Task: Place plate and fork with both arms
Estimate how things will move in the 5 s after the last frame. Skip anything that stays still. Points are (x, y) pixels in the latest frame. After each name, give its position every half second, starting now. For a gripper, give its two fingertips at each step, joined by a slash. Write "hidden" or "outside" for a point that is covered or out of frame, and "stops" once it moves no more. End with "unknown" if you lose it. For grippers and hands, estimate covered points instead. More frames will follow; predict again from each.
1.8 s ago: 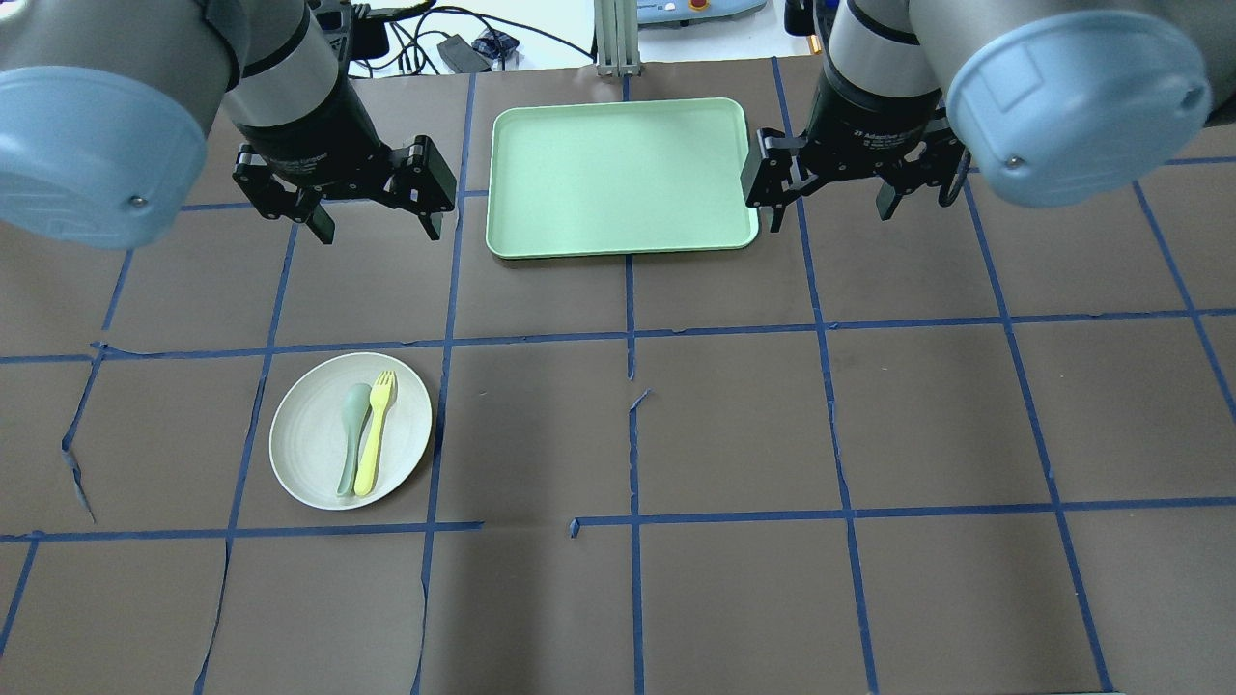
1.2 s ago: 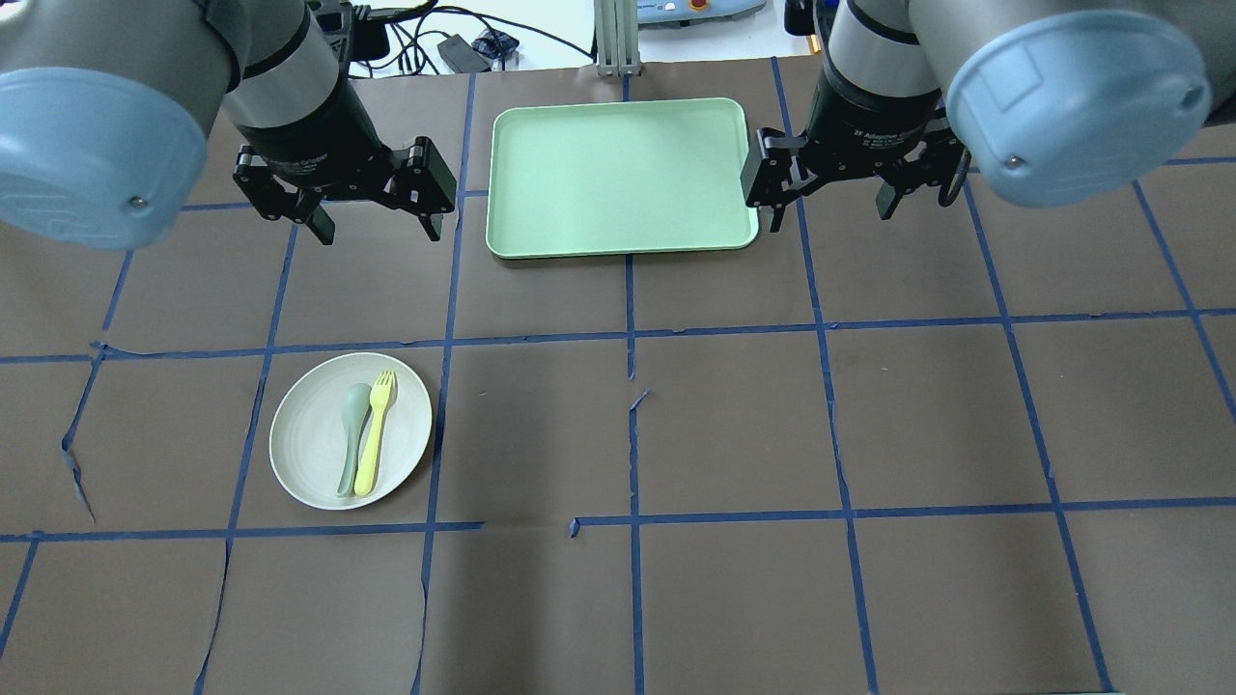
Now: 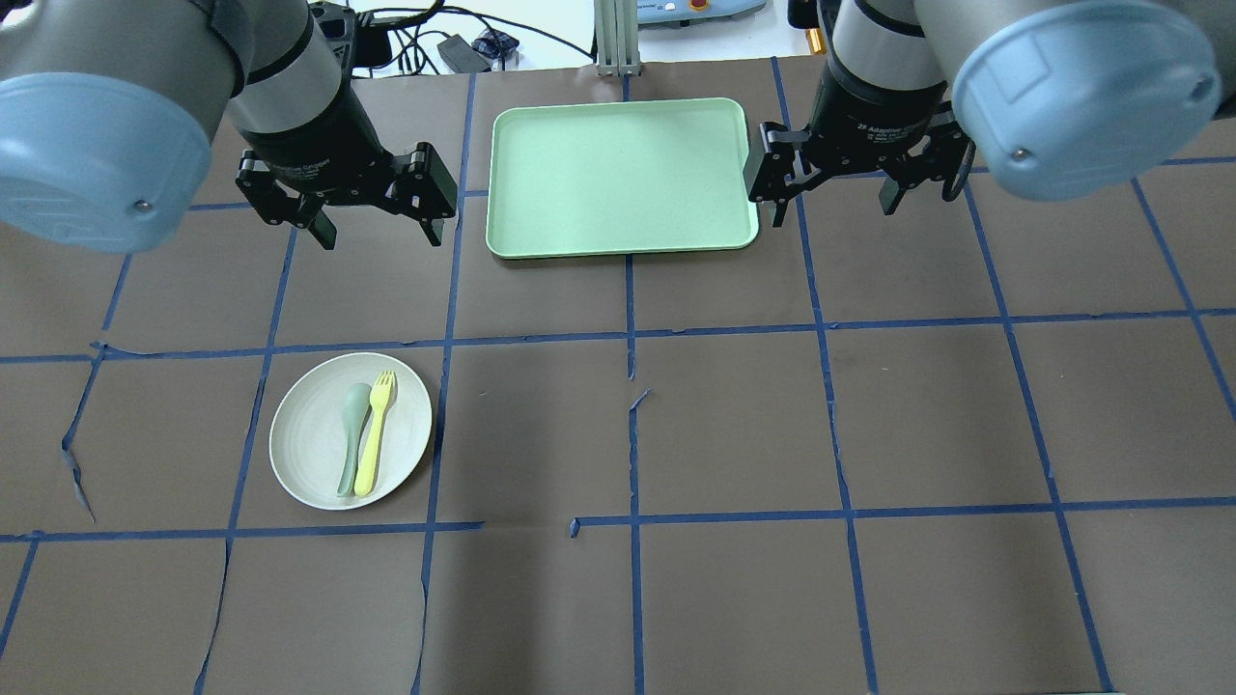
white round plate: (352, 430) (352, 430) (352, 430) (352, 430) (351, 427) (346, 409) (360, 353) (403, 300) (486, 221) (547, 180) (584, 181)
yellow fork: (375, 430) (375, 430) (375, 430) (375, 430) (374, 428) (368, 412) (384, 357) (427, 305) (506, 228) (566, 186) (601, 186)
pale green spoon: (353, 434) (353, 434) (353, 434) (353, 434) (352, 431) (347, 414) (363, 360) (406, 308) (487, 230) (545, 187) (582, 188)
robot's left gripper: (336, 242)/(433, 237) (281, 285)/(370, 278) (232, 377)/(305, 368) (234, 433)/(302, 424) (260, 443)/(295, 438) (269, 423)/(274, 422) (282, 361)/(284, 360) (318, 296)/(321, 295) (404, 217)/(407, 216) (498, 179)/(501, 178) (543, 184)/(546, 183)

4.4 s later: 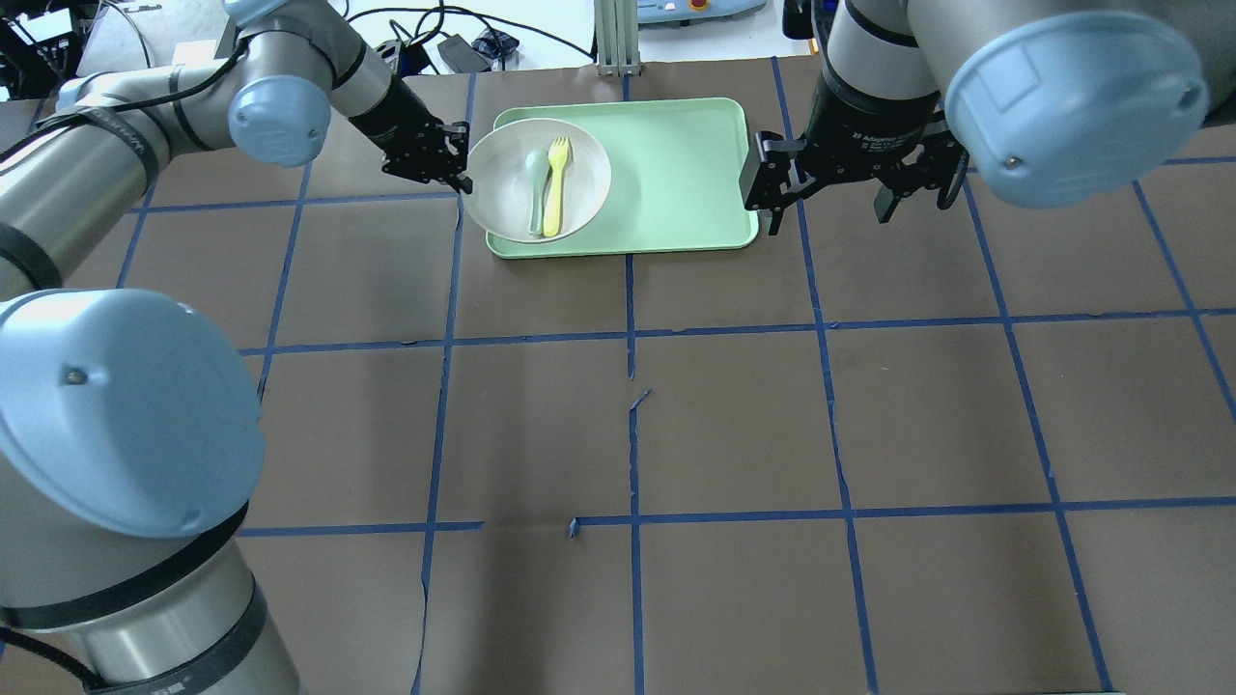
white round plate: (537, 180) (574, 180) (611, 181) stops
yellow fork: (556, 185) (592, 186) (627, 187) stops
pale green spoon: (535, 187) (572, 188) (609, 189) stops
robot's left gripper: (476, 185)/(478, 184) (536, 180)/(539, 179) (549, 188)/(551, 187) (540, 186)/(560, 179) (481, 213)/(539, 198) (370, 261)/(446, 257) (290, 232)/(386, 231) (312, 226)/(409, 220) (325, 230)/(421, 223) stops
robot's right gripper: (776, 225)/(876, 215) (775, 225)/(875, 215) (774, 226)/(875, 216) (774, 226)/(875, 216) (774, 226)/(875, 216) (774, 226)/(874, 216) (774, 226)/(874, 216) (773, 227)/(874, 217) (771, 224)/(870, 213) (729, 180)/(819, 170) (640, 139)/(713, 140)

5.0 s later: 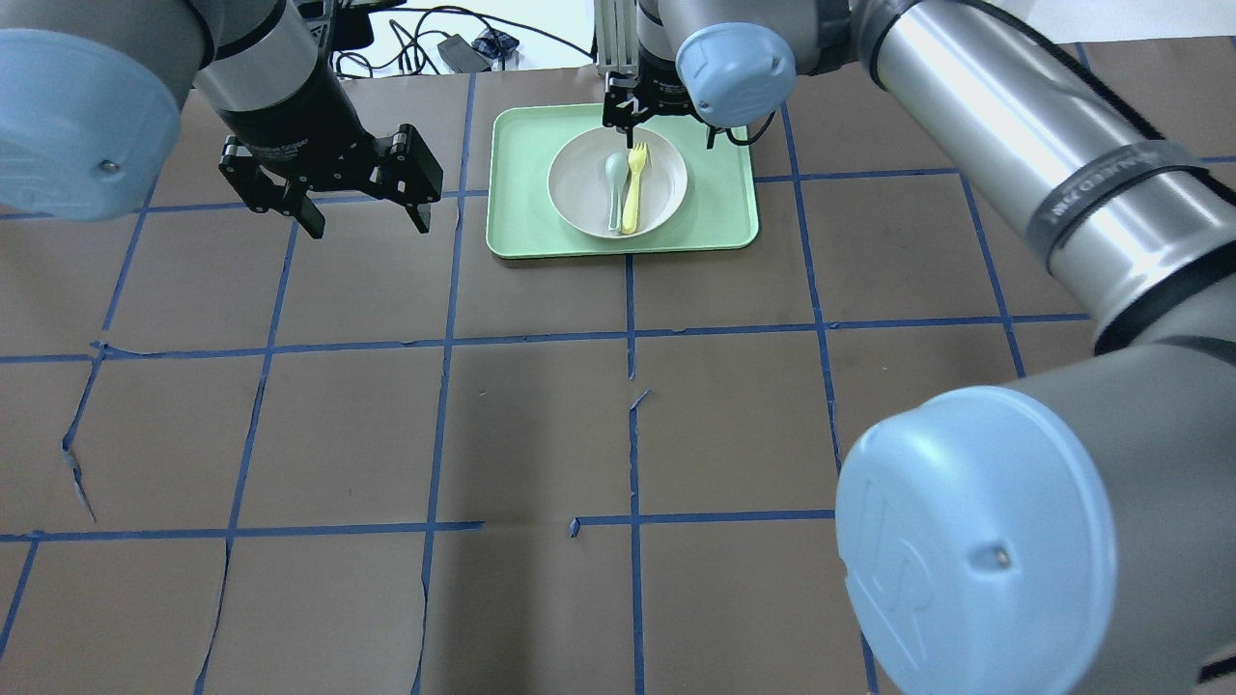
robot's right gripper: (635, 140)/(707, 141) (611, 153)/(670, 164) (606, 175)/(652, 181) (615, 189)/(650, 191) (620, 194)/(644, 196) (620, 197)/(642, 198) (624, 198)/(638, 199) stops

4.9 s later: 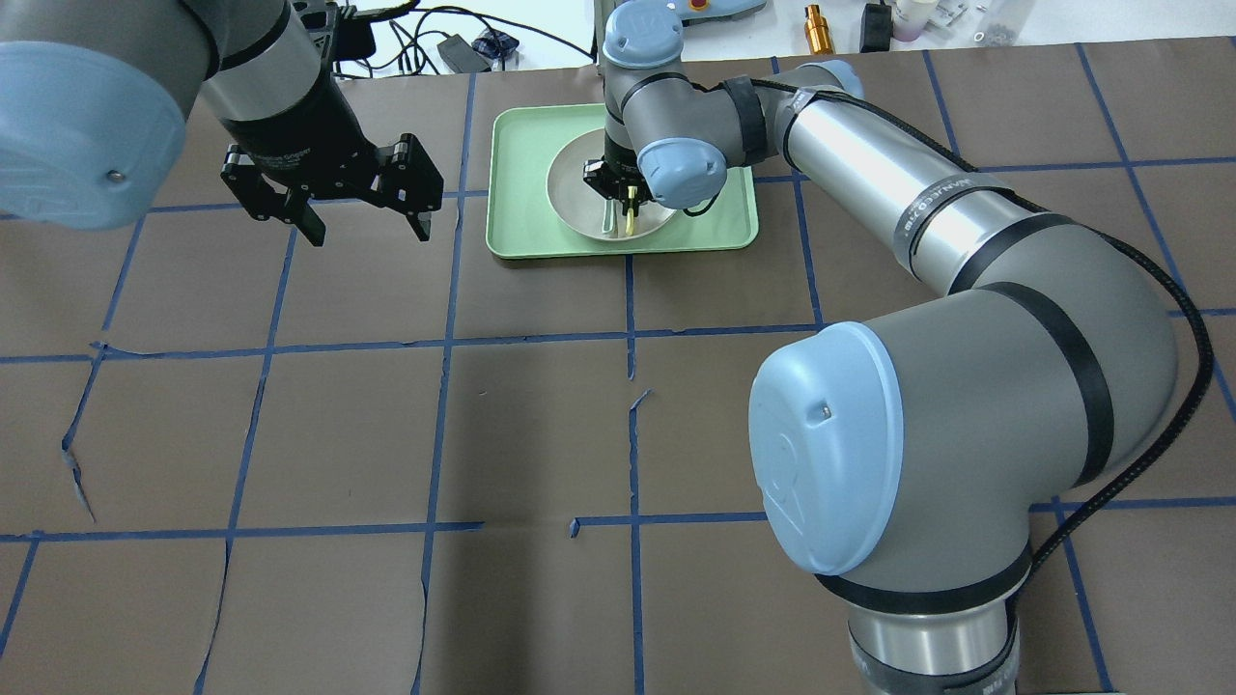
yellow fork: (631, 191) (658, 173) (684, 157) (708, 169) (719, 176) stops
robot's right gripper: (630, 207)/(637, 207) (641, 182)/(647, 182) (703, 175)/(710, 174) (719, 188)/(725, 188) (715, 191)/(722, 191) (713, 193)/(720, 193) (699, 189)/(739, 186) (701, 169)/(765, 161) (757, 181)/(834, 166) (816, 223)/(911, 210) (831, 236)/(934, 224)

